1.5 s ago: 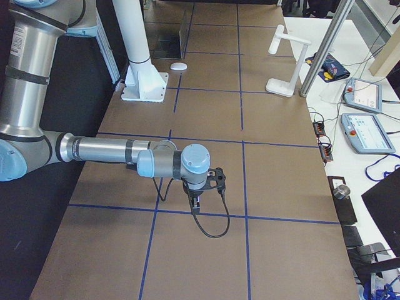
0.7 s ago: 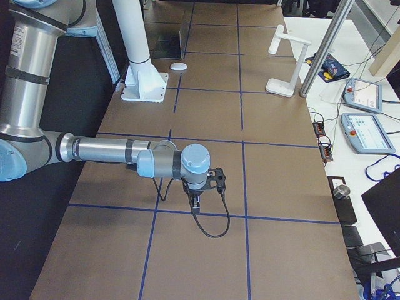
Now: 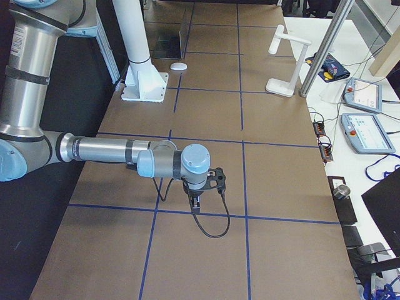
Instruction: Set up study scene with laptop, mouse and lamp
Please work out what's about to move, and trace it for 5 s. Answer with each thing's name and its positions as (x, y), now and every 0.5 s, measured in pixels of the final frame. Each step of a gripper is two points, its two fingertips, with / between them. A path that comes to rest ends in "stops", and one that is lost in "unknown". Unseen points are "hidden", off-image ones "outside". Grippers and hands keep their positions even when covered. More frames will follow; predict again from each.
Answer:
grey open laptop: (173, 41) (173, 41) (173, 41) (173, 41) (173, 41) (173, 41) (173, 41) (173, 41) (174, 42) (178, 41) (186, 40)
robot's left gripper: outside outside (225, 7)/(216, 9) (216, 14)/(205, 14) (198, 18)/(186, 15) (190, 20)/(178, 17) (189, 23)/(177, 20) (189, 25)/(178, 23) (184, 26)/(184, 25) (188, 24)/(187, 24) (198, 20)/(197, 20)

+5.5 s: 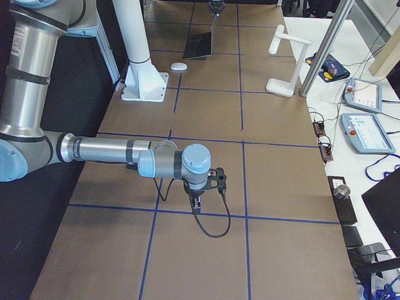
grey open laptop: (202, 41) (219, 48) (233, 55) (239, 64) (240, 65) stops
robot's left gripper: (215, 20)/(214, 20) (234, 27)/(233, 27) (248, 35)/(248, 35) (254, 44)/(253, 44) (257, 46)/(253, 47) (261, 41)/(253, 42) (252, 31)/(243, 32) (245, 24)/(235, 26) (239, 12)/(230, 15) outside/(225, 5) outside/(223, 2)
robot's right gripper: (193, 188)/(195, 210) (193, 188)/(195, 209) (193, 188)/(195, 209) (193, 188)/(195, 209) (192, 188)/(194, 210) (192, 188)/(194, 210) (192, 188)/(194, 210) (193, 188)/(195, 209) (197, 182)/(199, 203) (199, 164)/(201, 184) (194, 150)/(194, 168)

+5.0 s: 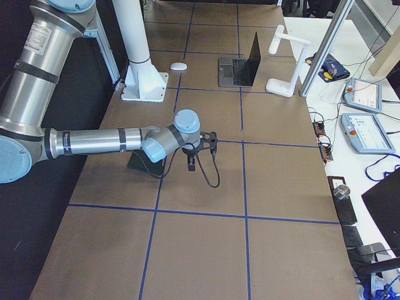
black mouse pad: (147, 163) (147, 163) (147, 163) (147, 163) (147, 163) (147, 163) (147, 163) (147, 161) (151, 154) (161, 145) (183, 130)
robot's right gripper: (193, 150)/(193, 168) (178, 150)/(176, 168) (163, 156)/(161, 172) (158, 156)/(155, 172) (156, 161)/(154, 176) (156, 165)/(154, 178) (156, 169)/(155, 177) (157, 167)/(156, 173) (159, 163)/(159, 163) (172, 150)/(172, 151) (194, 134)/(194, 134)

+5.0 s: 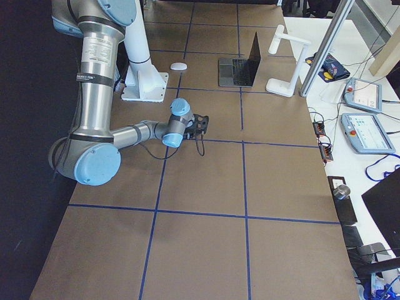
black mouse pad: (184, 129) (202, 118) (219, 106) (231, 99) stops
robot's left gripper: outside outside outside outside/(220, 0) outside outside outside (215, 4)/(211, 7) (209, 15)/(207, 20) (199, 32)/(197, 38) (185, 48)/(182, 55)
robot's right gripper: (196, 133)/(196, 133) (220, 111)/(220, 111) (238, 103)/(238, 103) (243, 101)/(243, 101) (243, 102)/(243, 103) (246, 97)/(243, 107) (245, 103)/(245, 115) (239, 122)/(244, 135) (228, 156)/(236, 173) (200, 183)/(207, 204) (197, 184)/(202, 206)

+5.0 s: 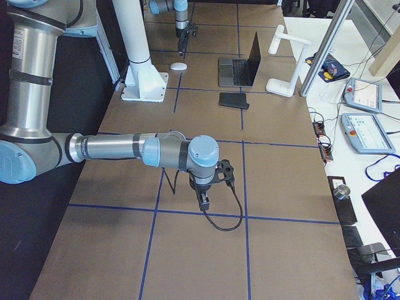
white computer mouse: (179, 66) (179, 66) (179, 66) (179, 66) (179, 66) (179, 66) (179, 64) (179, 63) (191, 69) (204, 77) (220, 86)
robot's left gripper: (184, 48)/(182, 55) (180, 56)/(179, 64) (179, 58)/(179, 66) (177, 59)/(176, 68) (177, 60)/(175, 68) (177, 61)/(176, 70) (177, 63)/(176, 69) (178, 61)/(177, 66) (186, 63)/(184, 68) (204, 74)/(203, 79) (225, 86)/(224, 92)

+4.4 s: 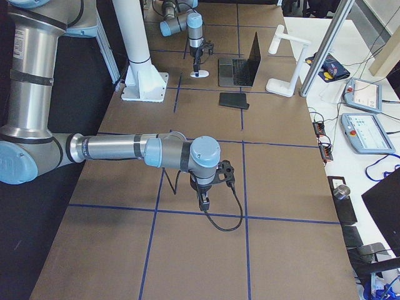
white computer mouse: (199, 74) (215, 83) (231, 93) (236, 98) stops
robot's left gripper: (198, 71)/(197, 76) (219, 82)/(218, 88) (233, 93)/(233, 99) (235, 93)/(235, 100) (235, 93)/(234, 100) (232, 88)/(231, 96) (221, 67)/(220, 75) (217, 40)/(215, 46) (221, 9)/(217, 15) outside/(212, 1) outside

